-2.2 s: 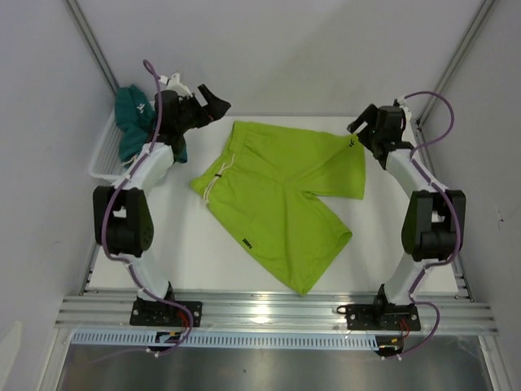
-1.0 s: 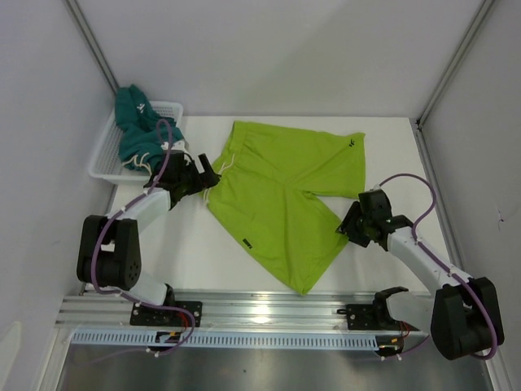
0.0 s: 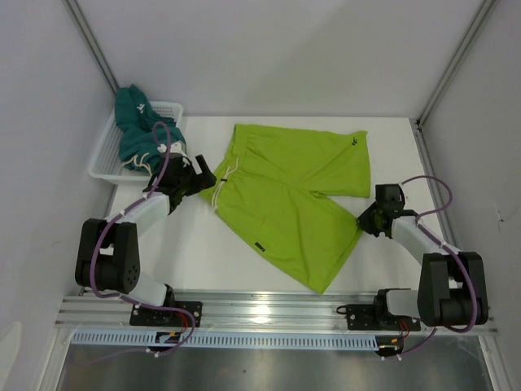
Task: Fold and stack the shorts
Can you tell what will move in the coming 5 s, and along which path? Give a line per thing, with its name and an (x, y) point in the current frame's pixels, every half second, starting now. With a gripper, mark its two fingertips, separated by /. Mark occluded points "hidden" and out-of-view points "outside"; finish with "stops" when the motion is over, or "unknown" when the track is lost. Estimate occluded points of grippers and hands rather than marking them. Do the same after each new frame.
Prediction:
lime green shorts: (291, 195) (297, 190) (301, 187) (304, 188) (305, 190) (303, 185) (303, 180) stops
robot's left gripper: (192, 187)/(214, 178) (201, 193)/(219, 186) (209, 191)/(218, 188) (218, 193)/(218, 193) (216, 201)/(216, 201) (215, 201)/(215, 201) (217, 195)/(217, 195) (207, 199)/(221, 192) (209, 216)/(226, 206) (207, 216)/(225, 204) (204, 216)/(222, 203)
robot's right gripper: (358, 224)/(358, 224) (365, 203)/(365, 203) (368, 204)/(368, 204) (371, 204)/(371, 204) (378, 205)/(378, 205) (374, 183)/(374, 183) (370, 169)/(385, 185) (374, 185)/(390, 205) (359, 220)/(372, 236) (352, 233)/(364, 252) (353, 238)/(363, 256)

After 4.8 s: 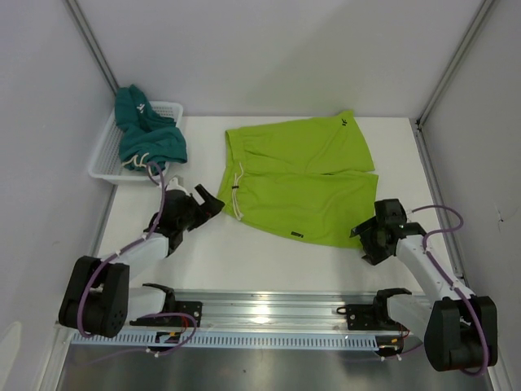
lime green shorts: (303, 179) (303, 179) (303, 179) (303, 179) (303, 180) (302, 182) (300, 187) (296, 187) (293, 186) (292, 179) (293, 172)
robot's left gripper: (204, 215)/(222, 203) (209, 220)/(226, 206) (212, 215)/(225, 199) (216, 211)/(223, 199) (218, 208)/(220, 205) (217, 203)/(217, 203) (214, 213)/(214, 213) (209, 222)/(209, 222) (206, 222)/(206, 222) (203, 201)/(203, 201) (200, 186)/(200, 186)
robot's right gripper: (352, 237)/(363, 256) (360, 242)/(364, 251) (364, 247)/(364, 247) (365, 246)/(365, 246) (366, 245)/(366, 245) (367, 246)/(367, 246) (369, 252)/(369, 252) (372, 247)/(372, 247) (372, 231)/(372, 231) (371, 200)/(371, 200) (370, 162)/(370, 162)

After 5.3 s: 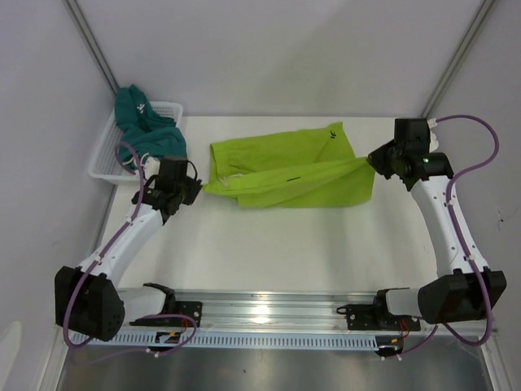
lime green shorts: (294, 169) (293, 181) (294, 199) (294, 195) (290, 190) (289, 183) (294, 190) (294, 209) (285, 200) (281, 195) (279, 189)
robot's left gripper: (199, 186)/(199, 186) (194, 201)/(194, 201) (191, 214)/(191, 214) (189, 200)/(189, 200) (189, 187)/(189, 187) (187, 176)/(187, 176) (182, 196)/(182, 196) (180, 206)/(180, 206) (185, 186)/(185, 186) (190, 173)/(190, 173) (188, 174)/(197, 153)
robot's right gripper: (370, 160)/(370, 160) (380, 191)/(380, 191) (382, 206)/(382, 206) (372, 172)/(372, 172) (367, 155)/(367, 155) (370, 145)/(370, 145) (383, 181)/(383, 181) (382, 192)/(382, 192) (368, 158)/(368, 158) (353, 151)/(353, 151) (341, 139)/(348, 150)

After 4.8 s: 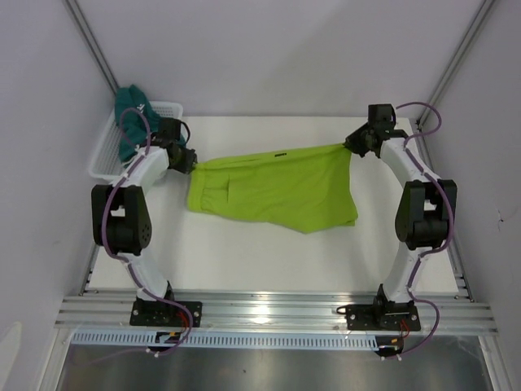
lime green shorts: (279, 188) (280, 189) (280, 190) (280, 190) (280, 190) (280, 190) (297, 192) (306, 193) stops
robot's left gripper: (192, 168)/(194, 164) (185, 173)/(198, 151) (193, 184)/(212, 168) (199, 185)/(221, 174) (193, 193)/(214, 181) (189, 192)/(209, 180) (193, 203)/(211, 191) (202, 211)/(218, 201) (219, 214)/(234, 206) (226, 208)/(238, 200) (231, 208)/(242, 200)
robot's right gripper: (346, 145)/(346, 145) (336, 134)/(352, 152) (306, 147)/(325, 156) (273, 156)/(282, 158) (237, 178)/(239, 178) (230, 192)/(231, 192) (256, 208)/(257, 208) (263, 212)/(265, 212) (247, 203)/(249, 203) (250, 212)/(251, 212) (249, 211)/(250, 212)

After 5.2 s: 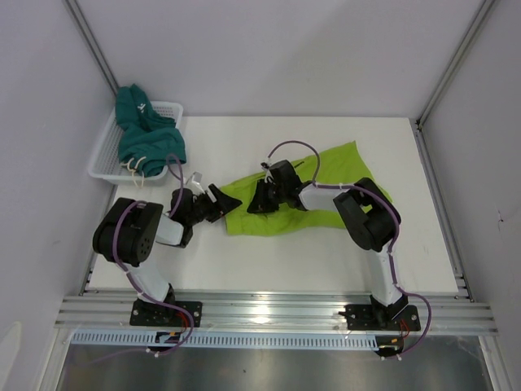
lime green shorts: (307, 193) (300, 196) (272, 188) (262, 192) (257, 202) (255, 207) (252, 205) (252, 206) (249, 207) (252, 207) (255, 207)
robot's left gripper: (231, 208)/(241, 201) (232, 206)/(232, 206) (207, 195)/(207, 195) (201, 177)/(201, 177) (198, 171)/(198, 171) (198, 171)/(198, 171) (198, 172)/(198, 172) (199, 173)/(199, 173) (209, 173)/(209, 173) stops
robot's right gripper: (248, 212)/(249, 212) (244, 213)/(246, 213) (264, 188)/(266, 188) (264, 215)/(266, 215) (231, 235)/(232, 235) (240, 215)/(241, 215) (240, 209)/(242, 209) (236, 207)/(237, 207) (224, 208)/(225, 209) (233, 182)/(236, 183) (294, 197)/(304, 200)

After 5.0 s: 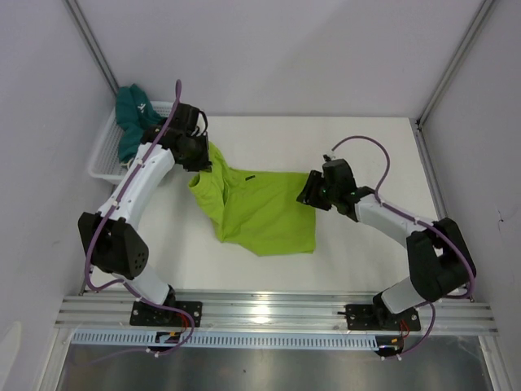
lime green shorts: (255, 207) (256, 208) (261, 208) (267, 210) stops
robot's left gripper: (209, 170)/(209, 170) (212, 170)/(212, 170) (223, 168)/(223, 168) (242, 175)/(242, 175) (256, 171)/(256, 171) (265, 182)/(268, 182) (284, 190)/(302, 190) (269, 181)/(288, 178) (251, 200)/(270, 199) (259, 213)/(277, 214) (260, 225)/(277, 228)
robot's right gripper: (297, 199)/(307, 202) (310, 210)/(318, 213) (309, 218)/(313, 219) (306, 219)/(309, 220) (306, 219)/(309, 220) (307, 219)/(310, 220) (308, 218)/(311, 219) (308, 208)/(318, 212) (297, 205)/(307, 210) (293, 211)/(302, 217) (290, 209)/(298, 215)

